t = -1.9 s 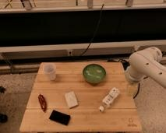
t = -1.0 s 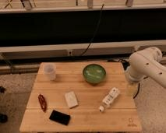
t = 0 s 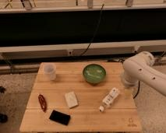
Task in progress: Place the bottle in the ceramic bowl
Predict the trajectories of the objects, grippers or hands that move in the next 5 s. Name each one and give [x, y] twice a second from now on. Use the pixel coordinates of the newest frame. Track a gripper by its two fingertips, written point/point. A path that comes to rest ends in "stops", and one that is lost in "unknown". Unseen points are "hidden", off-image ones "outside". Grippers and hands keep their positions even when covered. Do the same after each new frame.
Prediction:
robot's right gripper: [126, 99]/[119, 80] [122, 101]/[114, 82] [120, 101]/[110, 83] [118, 100]/[107, 84] [115, 100]/[102, 85] [115, 102]/[101, 88] [116, 103]/[101, 89] [116, 103]/[101, 90] [116, 102]/[100, 90] [116, 103]/[99, 92] [116, 103]/[99, 93]

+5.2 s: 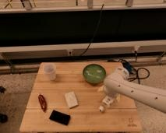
robot's right gripper: [116, 103]/[99, 94] [116, 103]/[98, 95] [116, 102]/[98, 96] [116, 101]/[98, 96] [116, 101]/[98, 96] [115, 101]/[98, 96] [115, 100]/[98, 96] stops

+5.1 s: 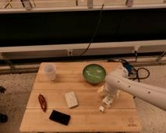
clear plastic bottle with white label: [109, 99] [109, 99] [109, 99] [109, 99] [109, 99] [108, 99] [108, 100] [108, 99] [107, 97] [106, 94] [105, 90]
robot's right gripper: [115, 99]/[98, 95] [116, 99]/[98, 95] [116, 99]/[99, 95] [116, 99]/[99, 94] [116, 99]/[99, 94] [116, 99]/[100, 95] [113, 98]/[104, 96] [109, 96]/[107, 95] [108, 94]/[107, 93] [107, 91]/[106, 91] [105, 87]/[104, 87]

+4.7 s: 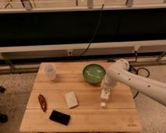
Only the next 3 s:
clear plastic bottle with white label: [106, 93] [104, 88] [102, 84] [100, 79] [99, 77] [99, 74] [99, 72]
green ceramic bowl: [94, 74] [94, 74] [92, 72] [90, 70] [90, 70] stops
robot's right gripper: [106, 89]/[105, 89] [104, 84]/[102, 84] [102, 81]/[101, 81] [100, 77]/[99, 77] [98, 73]/[97, 73] [99, 71]/[98, 71] [99, 69]/[98, 69]

